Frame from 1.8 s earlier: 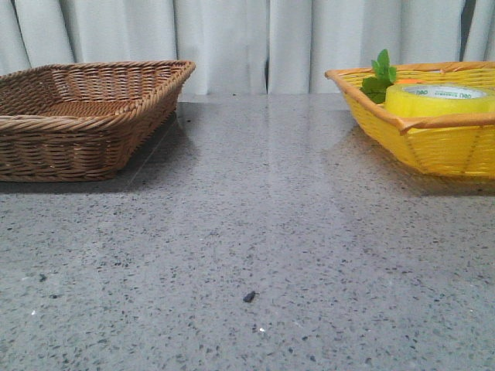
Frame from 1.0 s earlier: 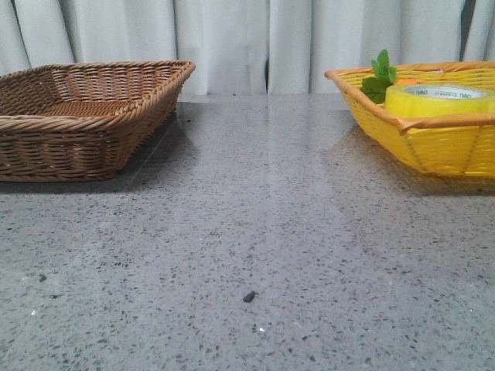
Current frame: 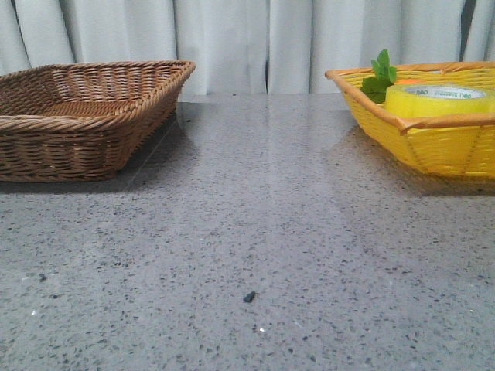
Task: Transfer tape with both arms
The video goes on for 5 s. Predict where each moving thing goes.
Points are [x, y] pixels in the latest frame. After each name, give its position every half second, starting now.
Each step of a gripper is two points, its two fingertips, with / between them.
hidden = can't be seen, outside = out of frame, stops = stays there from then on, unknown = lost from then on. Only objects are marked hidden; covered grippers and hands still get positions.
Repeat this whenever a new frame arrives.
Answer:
yellow tape roll: [439, 116] [439, 116] [439, 116] [439, 116] [439, 116] [439, 116] [439, 116] [439, 116] [449, 113] hidden [263, 97]
right gripper: outside outside outside outside outside outside outside [384, 90]/[436, 83] [393, 111]/[419, 106] outside [212, 98]/[230, 93]

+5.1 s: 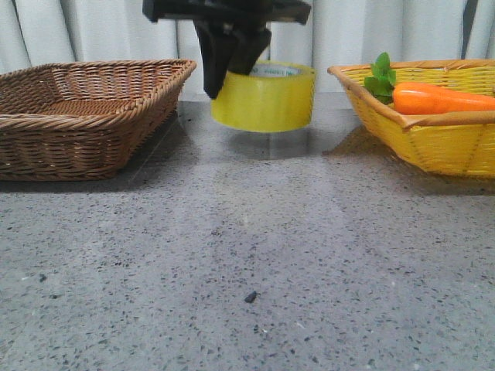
yellow tape roll: [263, 97] [258, 116] [254, 128] [254, 128] [254, 128] [254, 128] hidden [58, 19] [68, 92] [70, 111] [70, 111]
left gripper: outside outside outside [227, 13]/[280, 0] [253, 100]/[307, 85] [271, 118]/[295, 120] outside [78, 5]/[98, 6] [61, 11]/[108, 1] outside outside

